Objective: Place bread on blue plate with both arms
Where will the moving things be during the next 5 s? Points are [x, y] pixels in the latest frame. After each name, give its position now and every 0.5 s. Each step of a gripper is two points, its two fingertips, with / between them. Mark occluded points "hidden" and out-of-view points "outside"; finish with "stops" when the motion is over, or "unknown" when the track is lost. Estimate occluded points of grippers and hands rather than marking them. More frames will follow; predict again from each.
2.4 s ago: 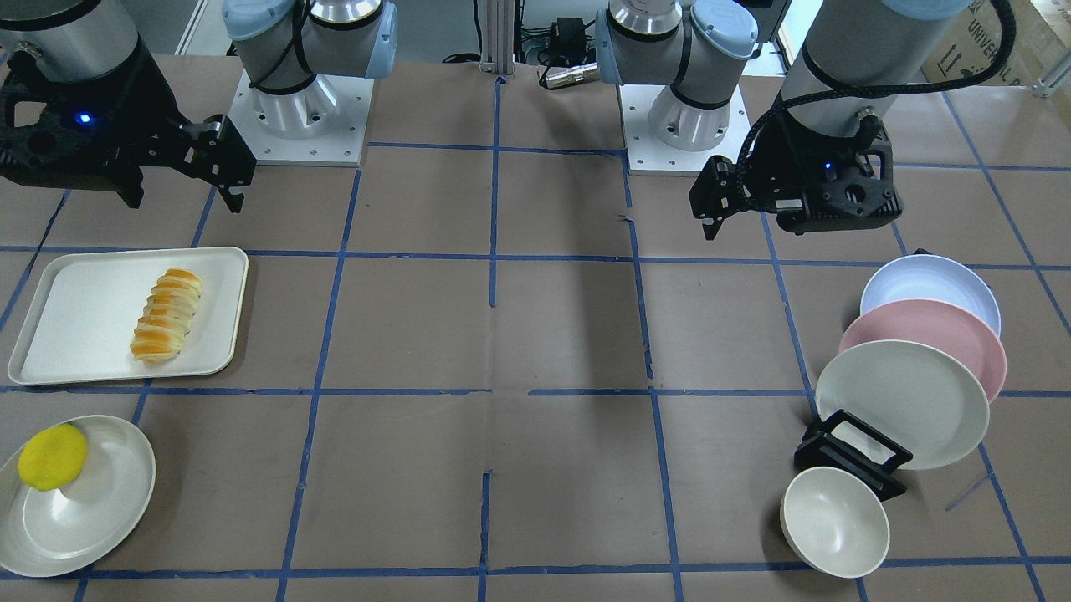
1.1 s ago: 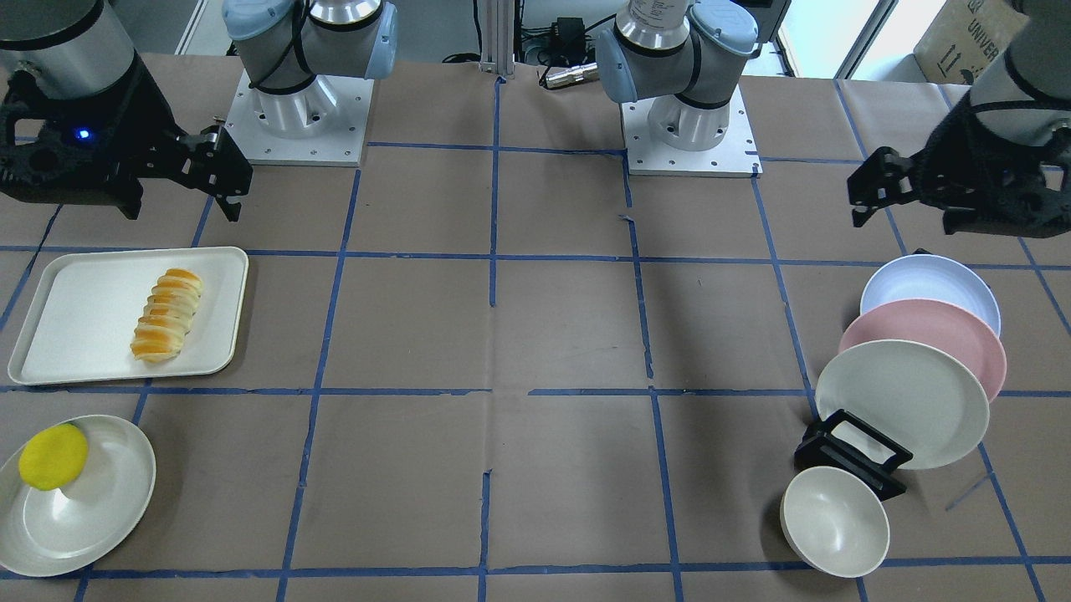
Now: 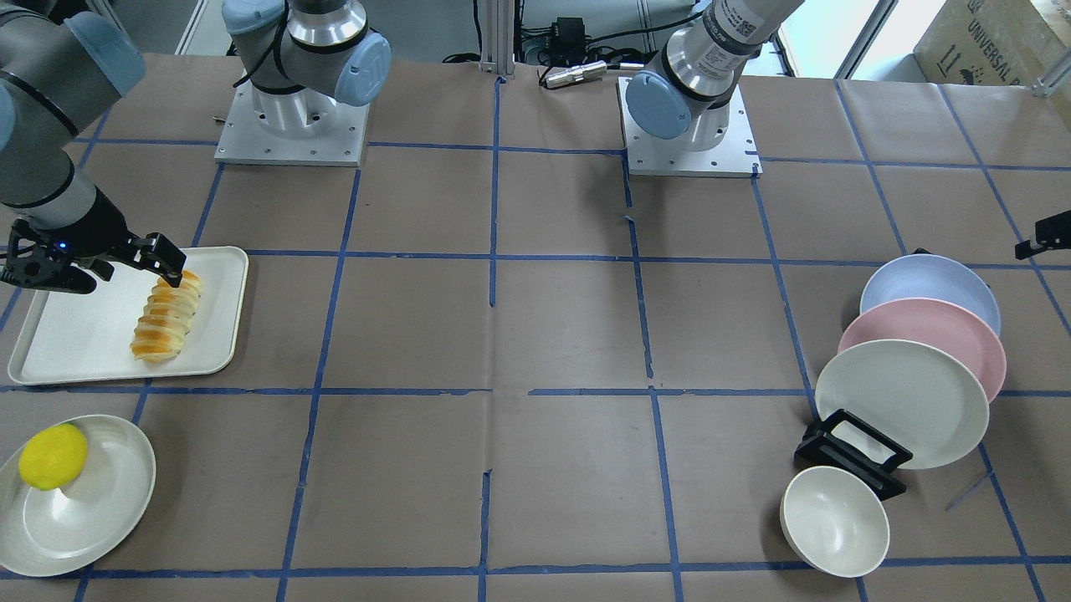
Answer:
striped bread loaf: [166, 314] [166, 314] [166, 314] [166, 314] [166, 314] [163, 310] [142, 279] [121, 249] [155, 246] [231, 263] [307, 281]
blue plate: [930, 311] [930, 311] [930, 311] [936, 302] [944, 289] [943, 274] [892, 251] [842, 227] [754, 245] [638, 293] [522, 341]
robot's left gripper: [1069, 272]/[1018, 253] [1033, 331]/[991, 309] [1006, 353]/[969, 330] [983, 351]/[957, 334] [983, 339]/[979, 337] [1008, 292]/[1004, 290] [1023, 195]/[1019, 192] [948, 195]/[943, 193] [786, 273]/[780, 272] [644, 321]/[639, 321] [556, 340]/[551, 340]
robot's right gripper: [176, 282]/[112, 276] [179, 294]/[118, 287] [184, 313]/[125, 307] [190, 319]/[136, 313] [189, 318]/[148, 314] [171, 318]/[161, 317] [152, 297]/[143, 296] [122, 252]/[114, 251] [117, 219]/[108, 218] [145, 210]/[136, 210] [305, 252]/[296, 252]

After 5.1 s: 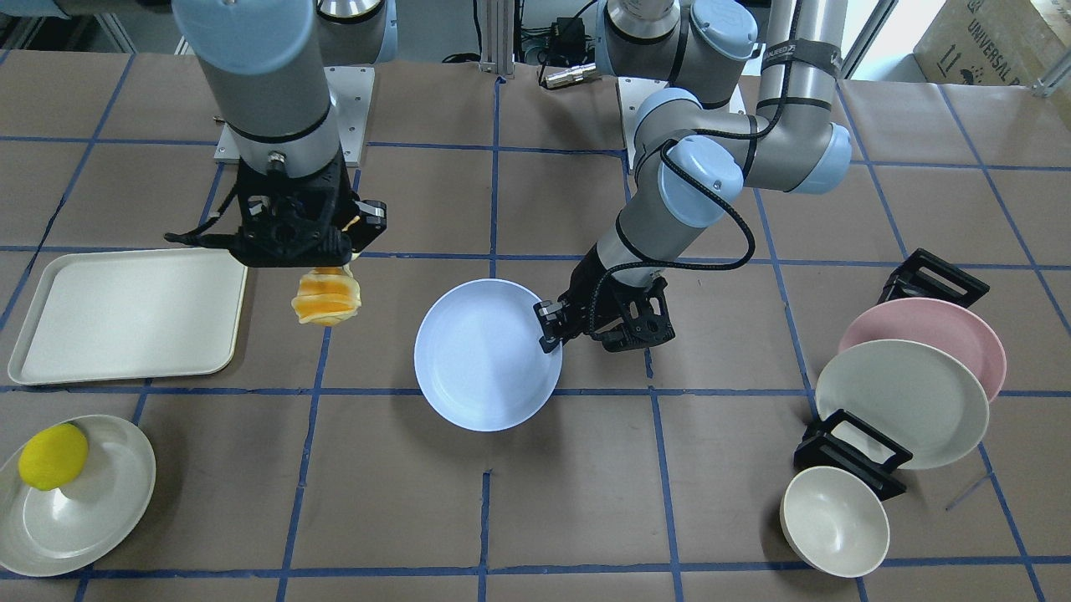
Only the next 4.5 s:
striped bread loaf: [328, 286] [368, 303] [422, 325] [489, 361] [509, 369] [522, 372] stops
blue plate: [489, 355] [502, 376] stops
robot's left gripper: [551, 346]/[546, 347] [605, 359]/[563, 362] [711, 349]/[648, 348] [785, 275]/[708, 274] [790, 232]/[713, 236] [783, 235]/[708, 243] [783, 225]/[707, 231] [760, 212]/[688, 219] [758, 216]/[687, 225] [766, 220]/[693, 228]
robot's right gripper: [335, 265]/[326, 265] [369, 283]/[361, 283] [437, 311]/[430, 311] [496, 351]/[489, 352] [501, 361]/[494, 362] [520, 359]/[474, 362] [483, 355]/[413, 360] [312, 287]/[225, 286] [261, 208]/[168, 204] [289, 174]/[201, 174]

